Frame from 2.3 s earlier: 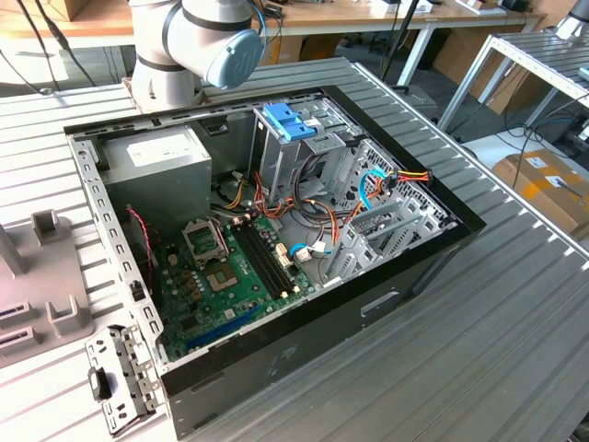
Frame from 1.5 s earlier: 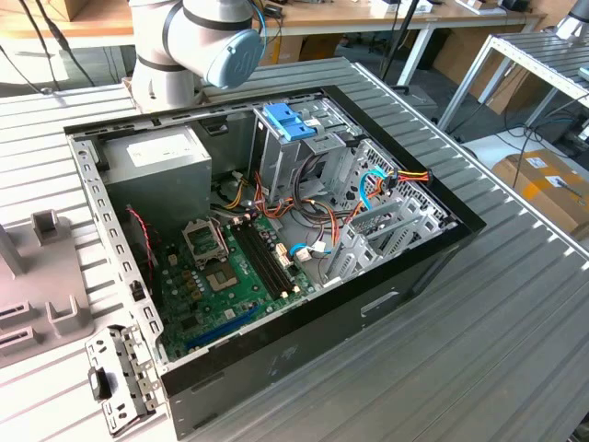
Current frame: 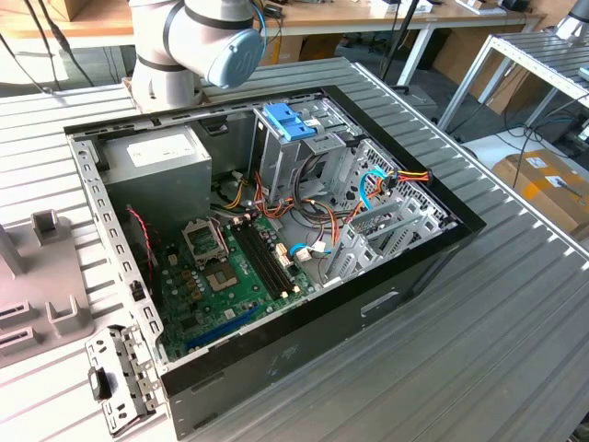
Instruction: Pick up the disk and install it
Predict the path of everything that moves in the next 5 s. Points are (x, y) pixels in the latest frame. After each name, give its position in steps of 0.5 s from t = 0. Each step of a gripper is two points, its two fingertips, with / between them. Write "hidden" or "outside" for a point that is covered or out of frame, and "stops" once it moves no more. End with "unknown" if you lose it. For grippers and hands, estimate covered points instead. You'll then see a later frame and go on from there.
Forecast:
hard disk in blue caddy: hidden hidden hidden hidden hidden hidden (3, 103) (4, 93) (5, 84) (6, 74) (8, 66)

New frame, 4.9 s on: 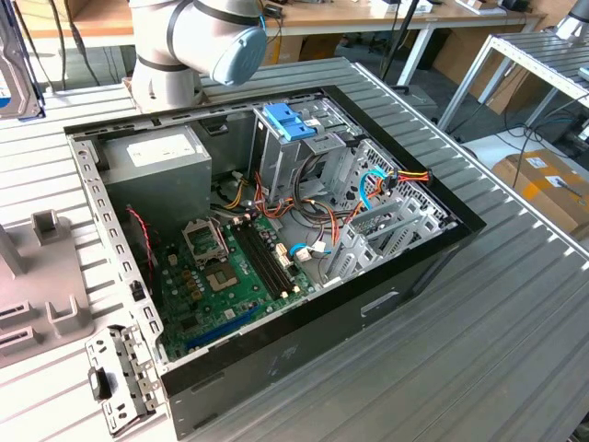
hard disk in blue caddy: (7, 66) (11, 63) (14, 60) (17, 57) (24, 56) (32, 54) (41, 52) (48, 52) (56, 51) (65, 50) (75, 50)
gripper: outside outside outside outside outside outside (0, 19)/(3, 34) (12, 19)/(15, 33) (24, 18)/(27, 32) (34, 17)/(38, 31) (45, 17)/(49, 30)

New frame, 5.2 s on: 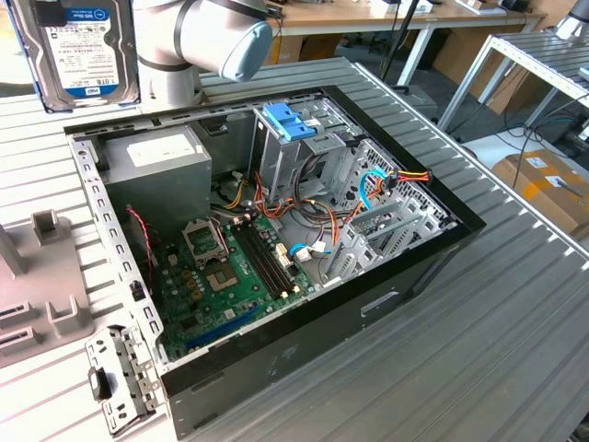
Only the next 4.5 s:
hard disk in blue caddy: (79, 50) (90, 49) (99, 48) (109, 48) (115, 48) (123, 47) (130, 47) (137, 47) (144, 46) (151, 46)
gripper: (51, 16)/(56, 30) (63, 15)/(68, 29) (75, 15)/(80, 28) (85, 14)/(90, 27) (92, 14)/(98, 27) (99, 13)/(105, 26) (110, 13)/(116, 25) (118, 12)/(125, 25) (125, 12)/(131, 24) (132, 11)/(139, 24)

